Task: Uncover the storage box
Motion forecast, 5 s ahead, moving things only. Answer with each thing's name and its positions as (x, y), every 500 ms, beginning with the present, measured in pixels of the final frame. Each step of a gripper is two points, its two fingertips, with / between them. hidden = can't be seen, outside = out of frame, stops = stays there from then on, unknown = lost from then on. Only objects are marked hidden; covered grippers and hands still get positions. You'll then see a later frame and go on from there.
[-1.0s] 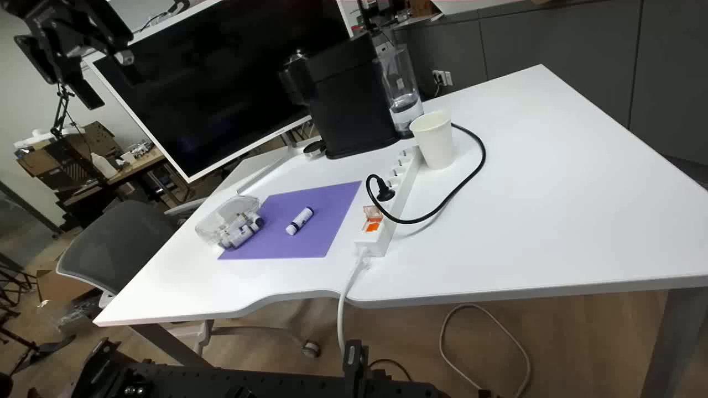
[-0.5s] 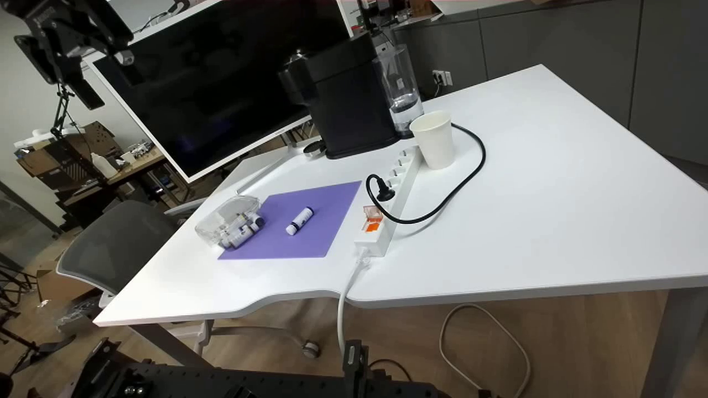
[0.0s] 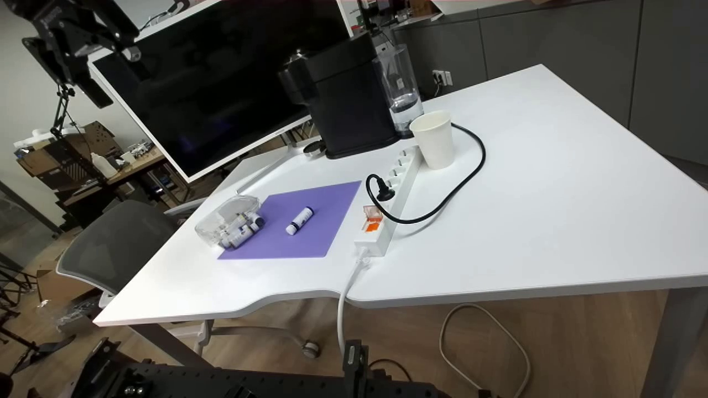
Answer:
gripper: (147, 82)/(110, 106) (185, 127)/(152, 159) (200, 184)/(168, 218) (205, 186)/(174, 221) (220, 200)/(196, 237) (220, 210)/(200, 246) (223, 214)/(206, 248) (227, 213)/(210, 246) (228, 218)/(208, 250) (225, 212)/(203, 243) (227, 207)/(206, 238)

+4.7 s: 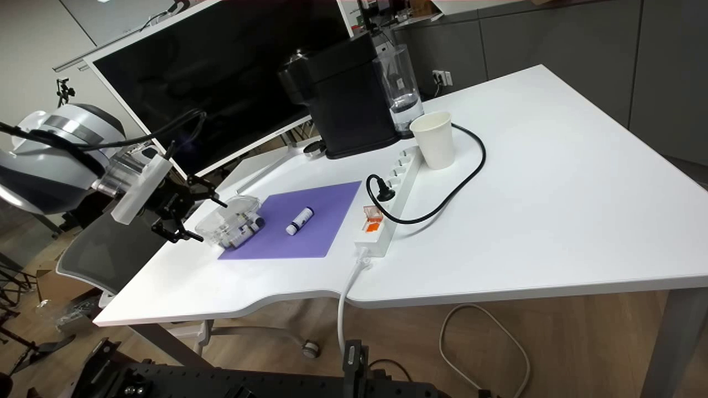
clear plastic lid: (227, 213) (227, 213) (227, 213) (227, 213) (227, 213) (227, 212) (228, 204) (234, 192) (254, 182) (283, 188) (283, 188)
gripper: (225, 207)/(204, 238) (228, 207)/(206, 238) (230, 210)/(208, 240) (233, 210)/(210, 241) (232, 210)/(210, 241) (236, 207)/(215, 239) (235, 200)/(217, 231) (234, 172)/(219, 203) (245, 133)/(235, 165) (246, 96)/(238, 130) (230, 76)/(218, 111)

